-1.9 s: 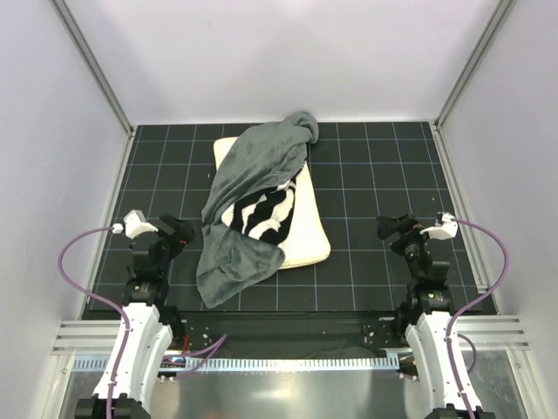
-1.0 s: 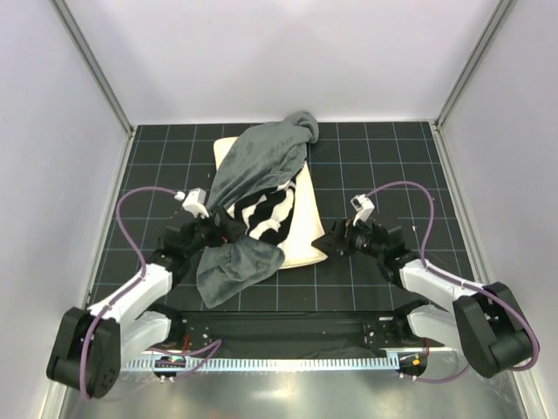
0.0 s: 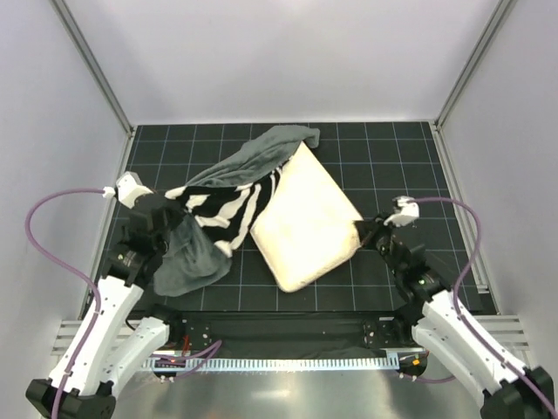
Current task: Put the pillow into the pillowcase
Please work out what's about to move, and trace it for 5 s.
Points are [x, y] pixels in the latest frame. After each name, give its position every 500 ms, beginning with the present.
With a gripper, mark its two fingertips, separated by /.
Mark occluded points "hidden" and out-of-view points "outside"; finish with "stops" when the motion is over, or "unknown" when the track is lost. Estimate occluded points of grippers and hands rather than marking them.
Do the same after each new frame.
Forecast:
cream pillow: [303, 216] [337, 223] [361, 228] [366, 229] [366, 229] [366, 229] [366, 229] [366, 229] [366, 229] [366, 229] [347, 194]
grey and zebra-striped pillowcase: [221, 207] [212, 204] [204, 207] [200, 215] [200, 217] [199, 219] [195, 222] [191, 227] stops
robot's left gripper: [175, 202]/[175, 202] [162, 199]/[162, 199] [139, 195]/[139, 195] [138, 197]/[138, 197] [139, 202]/[139, 202] [142, 205]/[142, 205] [138, 206]/[138, 206] [125, 205]/[125, 205] [143, 213]/[143, 213] stops
robot's right gripper: [359, 221]/[359, 221] [403, 219]/[404, 219] [452, 208]/[456, 213] [381, 177]/[400, 186] [324, 180]/[340, 188] [308, 156]/[320, 168] [311, 155]/[311, 156] [318, 142]/[341, 152] [344, 212]/[373, 220] [356, 229]/[385, 238] [317, 158]/[344, 163]

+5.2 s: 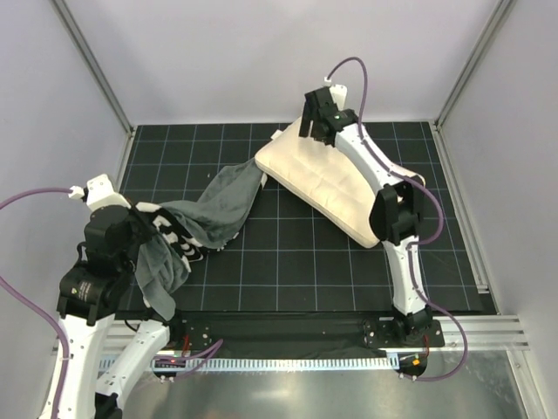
cream pillow: [339, 179] [339, 179] [339, 179] [339, 179] [339, 179] [339, 179] [339, 179] [339, 179] [339, 179] [339, 179] [296, 163]
grey and zebra-striped pillowcase: [191, 230] [190, 230] [186, 232] [181, 235] [179, 237] [196, 239] [251, 249] [265, 261] [271, 263] stops
robot's left gripper: [145, 215]/[145, 215] [146, 215]/[146, 215] [143, 218]/[143, 218] [125, 223]/[126, 222] [115, 223]/[115, 223] [102, 221]/[103, 221] [162, 215]/[163, 215] [156, 220]/[185, 210] [184, 232]/[213, 222] [198, 242]/[223, 229] [197, 235]/[222, 222]
robot's right gripper: [310, 132]/[337, 138] [262, 181]/[289, 182] [254, 190]/[273, 199] [251, 184]/[253, 186] [258, 162]/[259, 162] [341, 173]/[342, 173] [389, 199]/[390, 199] [390, 199]/[416, 208] [339, 201]/[373, 205] [382, 210]/[410, 223] [355, 186]/[374, 204]

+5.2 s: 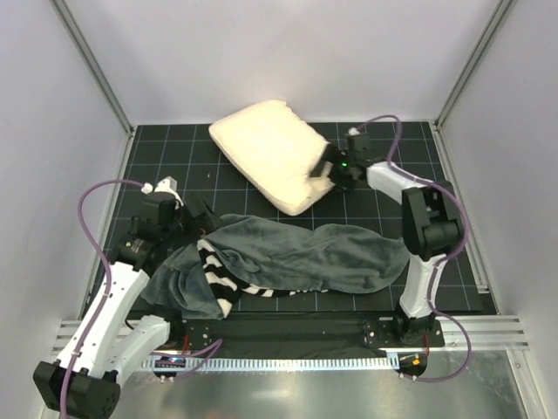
cream pillow: [276, 155] [275, 169] [278, 170] [259, 175] [240, 181] [223, 179] [232, 154] [237, 147] stops
robot's left gripper: [196, 234]/[221, 221] [198, 231]/[222, 217] [219, 214]/[240, 197] [244, 178]/[252, 170] [238, 185]/[238, 185] [200, 196]/[200, 196] [210, 163]/[221, 148] [195, 163]/[216, 143] [217, 211]/[243, 200] [251, 237]/[258, 237] [256, 231]/[256, 231]
robot's right gripper: [310, 174]/[331, 186] [325, 174]/[349, 183] [324, 182]/[347, 195] [326, 183]/[344, 194] [327, 177]/[328, 177] [268, 153]/[285, 156] [320, 210]/[342, 214] [350, 232]/[369, 236] [363, 206]/[371, 208] [349, 218]/[370, 222] [327, 225]/[351, 227]

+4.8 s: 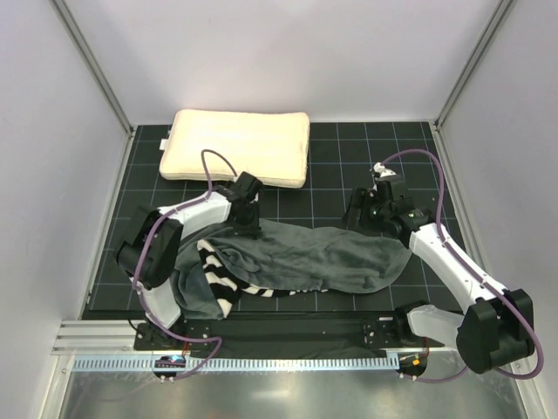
grey and zebra-striped pillowcase: [271, 263] [271, 263] [271, 263] [266, 264] [258, 267] [258, 269] [260, 271] [272, 265] [320, 235] [369, 214] [369, 214]
robot's left gripper: [257, 236]/[257, 236] [253, 244]/[254, 244] [239, 250]/[258, 251] [242, 252]/[265, 254] [239, 248]/[264, 251] [260, 255]/[270, 256] [260, 274]/[260, 274] [253, 272]/[258, 272] [225, 253]/[255, 252] [253, 238]/[283, 239] [297, 189]/[324, 192]
robot's right gripper: [344, 219]/[365, 223] [310, 226]/[335, 224] [317, 242]/[331, 239] [312, 243]/[312, 243] [289, 309]/[302, 297] [299, 250]/[324, 243] [277, 253]/[300, 244] [280, 256]/[281, 256] [377, 188]/[378, 188] [385, 188]/[386, 188] [384, 189]/[385, 189]

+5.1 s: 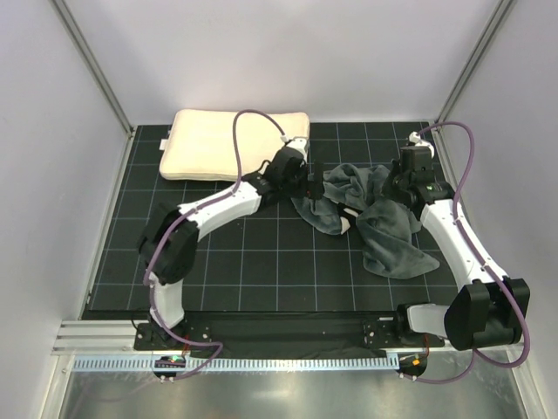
grey and zebra-striped pillowcase: [369, 214] [368, 214] [360, 220] [326, 234] [309, 242] [304, 246] [312, 250] stops
robot's left gripper: [298, 187]/[325, 190] [332, 191]/[333, 191] [279, 206]/[279, 206] [211, 219]/[211, 219] [180, 235]/[180, 235] [175, 237]/[175, 237] [189, 245]/[189, 245] [186, 251]/[208, 233] [227, 222]/[252, 213] [245, 206]/[270, 202] [268, 195]/[273, 195]
robot's right gripper: [384, 189]/[385, 189] [386, 188]/[387, 188] [401, 188]/[401, 188] [386, 191]/[404, 203] [388, 211]/[411, 229] [391, 228]/[392, 229] [437, 216]/[438, 216] [401, 182]/[423, 200] [319, 210]/[343, 215] [325, 213]/[348, 216] [327, 215]/[350, 217]

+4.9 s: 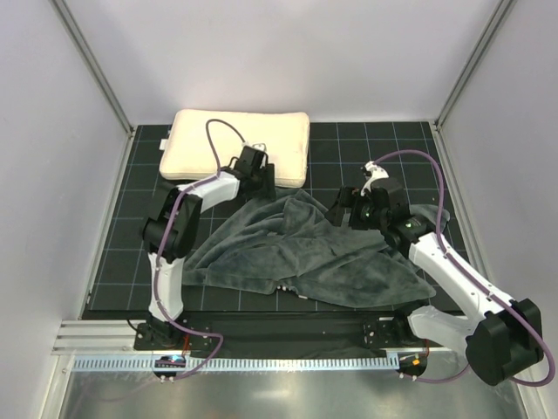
grey and zebra-striped pillowcase: [317, 252] [306, 249] [300, 246] [298, 245] [303, 248] stops
robot's left gripper: [261, 195]/[276, 194] [243, 200]/[243, 200] [188, 184]/[188, 184] [186, 186]/[186, 186] [186, 190]/[186, 189] [176, 199]/[195, 185] [174, 193]/[197, 176] [180, 187]/[205, 170] [186, 191]/[212, 175] [190, 194]/[216, 179] [196, 178]/[222, 165]
robot's right gripper: [327, 215]/[350, 217] [342, 226]/[367, 233] [369, 238]/[395, 256] [388, 266]/[388, 266] [420, 261]/[421, 261] [427, 239]/[438, 263] [325, 216]/[345, 220] [252, 234]/[272, 231] [248, 232]/[256, 230] [245, 236]/[255, 233] [254, 235]/[255, 235]

